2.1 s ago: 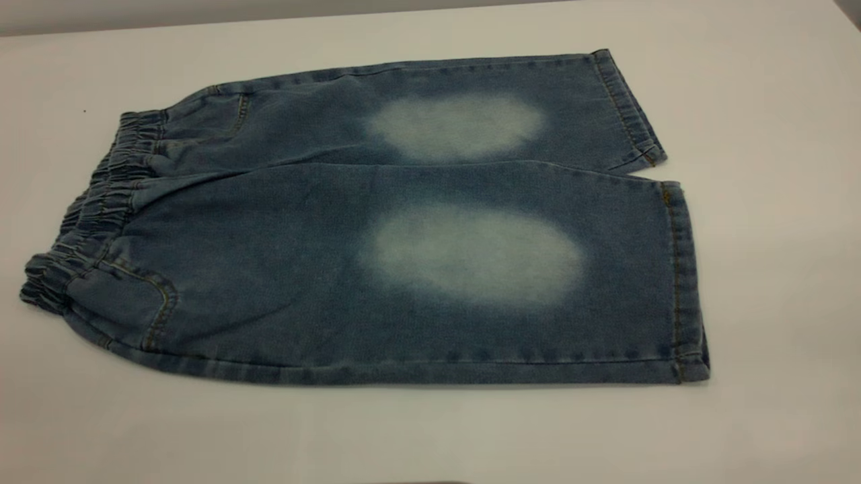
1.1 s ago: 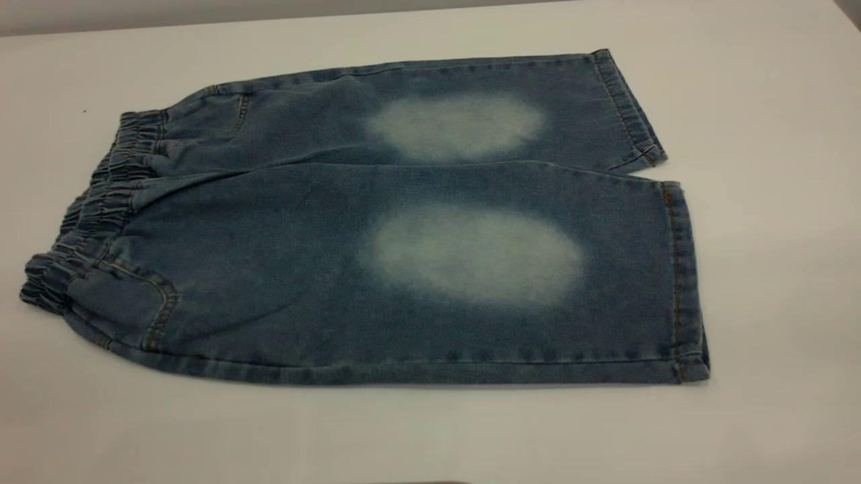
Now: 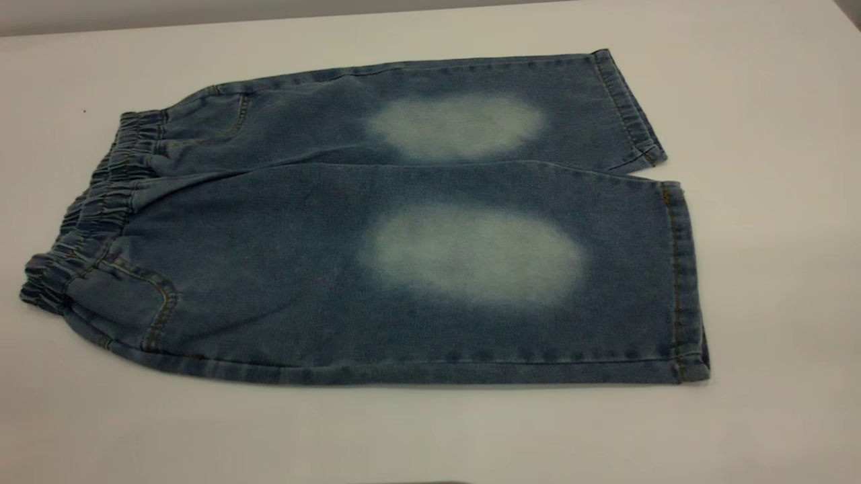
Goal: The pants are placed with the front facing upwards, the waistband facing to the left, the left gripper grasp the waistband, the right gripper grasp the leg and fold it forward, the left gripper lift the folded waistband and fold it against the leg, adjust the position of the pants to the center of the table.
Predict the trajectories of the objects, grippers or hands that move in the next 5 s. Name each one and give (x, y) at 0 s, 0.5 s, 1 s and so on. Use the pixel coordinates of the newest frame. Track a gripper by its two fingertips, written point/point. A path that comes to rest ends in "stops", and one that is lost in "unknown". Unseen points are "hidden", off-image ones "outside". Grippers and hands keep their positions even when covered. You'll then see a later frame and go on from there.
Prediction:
left gripper: outside outside outside outside outside (87, 275)/(7, 300) (104, 288)/(35, 310) (108, 281)/(67, 292) (128, 257)/(91, 258) (121, 240)/(86, 240) (121, 243)/(87, 243)
right gripper: outside outside outside (811, 148)/(860, 169) (741, 133)/(821, 154) (720, 118)/(795, 141) (715, 142)/(791, 171) (692, 230)/(766, 270) (652, 352)/(724, 401) (622, 364)/(683, 414) (589, 315)/(631, 352)

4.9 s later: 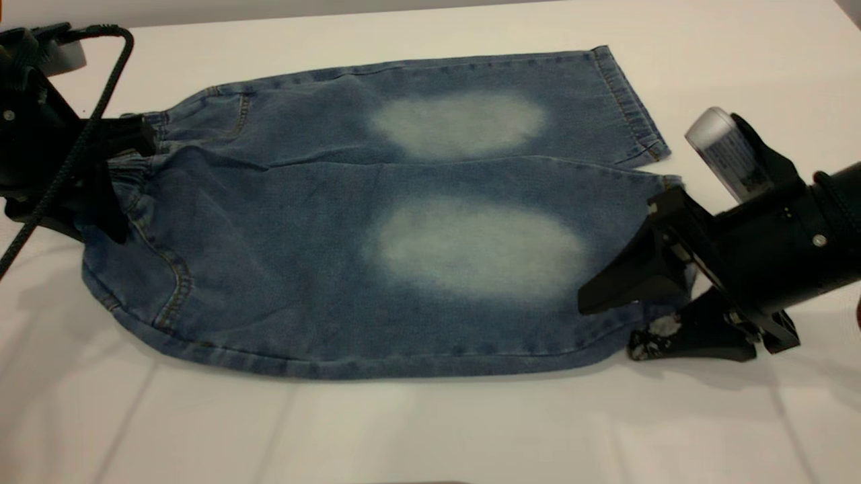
blue denim pants: (394, 221) (392, 218) (350, 201) (342, 179) (356, 143) (357, 132) (351, 132) (350, 129) (353, 126) (355, 123) (357, 120)
left gripper: (122, 242)/(87, 242) (117, 246)/(84, 246) (89, 209)/(56, 208) (103, 156)/(70, 162) (128, 119)/(102, 131) (138, 121)/(116, 133) (137, 118)/(115, 130) (139, 106)/(118, 119) (142, 88)/(121, 100) (144, 69)/(124, 82) (144, 55)/(124, 69)
right gripper: (581, 308)/(631, 354) (611, 331)/(630, 342) (558, 240)/(575, 256) (512, 87)/(523, 105) (522, 24)/(530, 41) (530, 18)/(536, 34) (520, 30)/(526, 46) (479, 46)/(489, 65) (415, 75)/(436, 106) (351, 104)/(382, 147) (305, 129)/(344, 171)

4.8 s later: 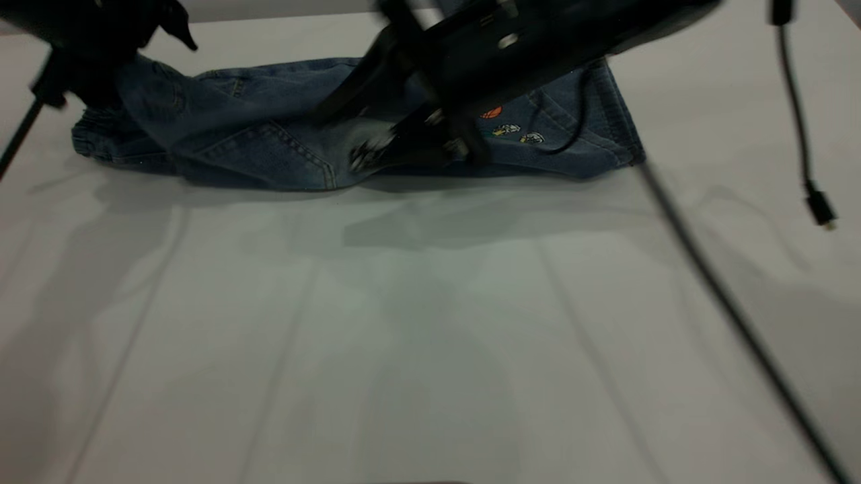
left gripper: (145, 59)/(125, 73) (143, 50)/(123, 64) (141, 40)/(121, 56) (140, 36)/(120, 52) (153, 17)/(135, 31) (162, 8)/(147, 22) (175, 7)/(148, 15) (209, 0)/(149, 6) (214, 32)/(153, 45) (228, 65)/(167, 83) (280, 98)/(215, 114)
right gripper: (318, 120)/(354, 168) (291, 140)/(333, 174) (265, 161)/(313, 180) (249, 173)/(301, 184) (253, 183)/(306, 192) (255, 192)/(307, 199) (254, 200)/(306, 206) (253, 208)/(306, 215) (282, 197)/(332, 206) (304, 189)/(353, 202) (299, 200)/(348, 214)

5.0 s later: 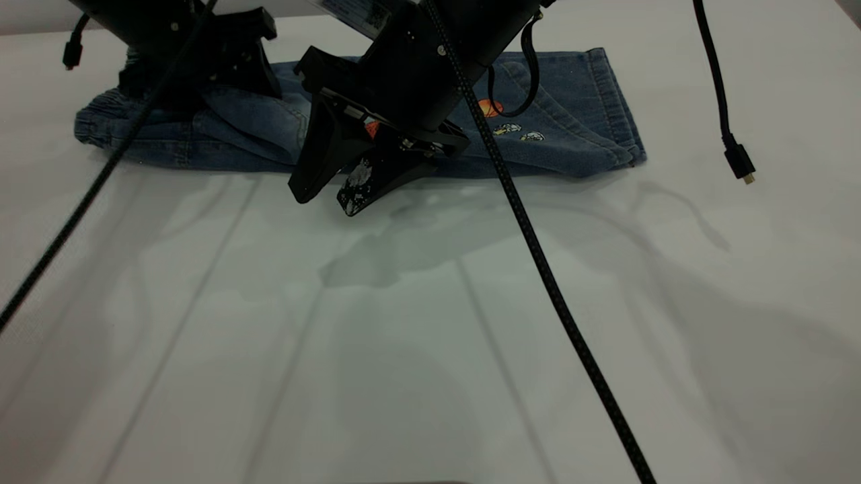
blue denim pants: (358, 116) (353, 107) (352, 106) (352, 106) (352, 106) (352, 106) (352, 106) (360, 104) (362, 101) (349, 93) (360, 93)
left gripper: (280, 98)/(215, 114) (260, 9)/(207, 28) (257, 20)/(203, 36) outside outside outside (128, 121)/(85, 164) (153, 113)/(118, 150) (151, 84)/(122, 107) outside outside
right gripper: (299, 200)/(348, 214) (299, 203)/(348, 216) (297, 210)/(347, 225) (296, 214)/(347, 230) (292, 208)/(344, 226) (283, 189)/(335, 207) (273, 169)/(326, 189) (273, 166)/(324, 185) (262, 109)/(312, 126) (264, 42)/(310, 57) (271, 87)/(312, 99)

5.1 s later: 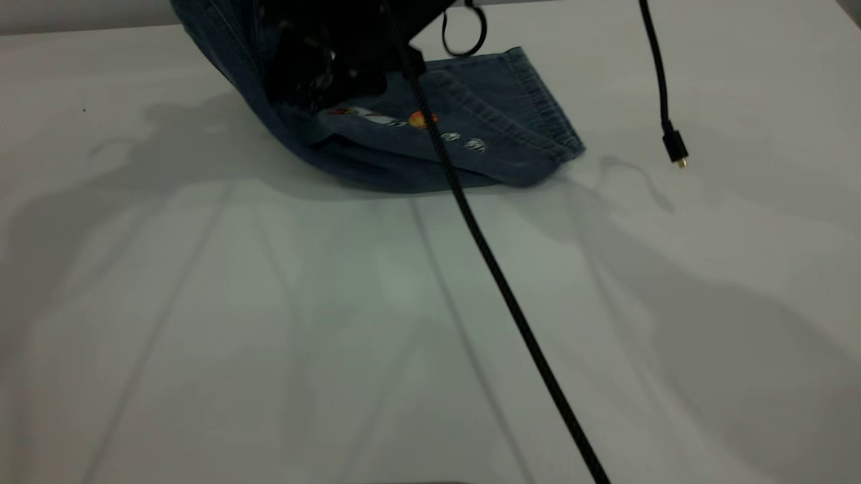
blue denim pants: (363, 94) (383, 109) (403, 124) (412, 131) (422, 135) (428, 137) (431, 144) (437, 157) stops
left gripper: outside outside (437, 13)/(417, 19) (474, 73)/(445, 97) outside outside outside outside outside outside outside
right gripper: (272, 98)/(312, 109) outside outside outside outside (323, 50)/(381, 11) (338, 92)/(400, 62) (366, 166)/(435, 152) outside outside outside

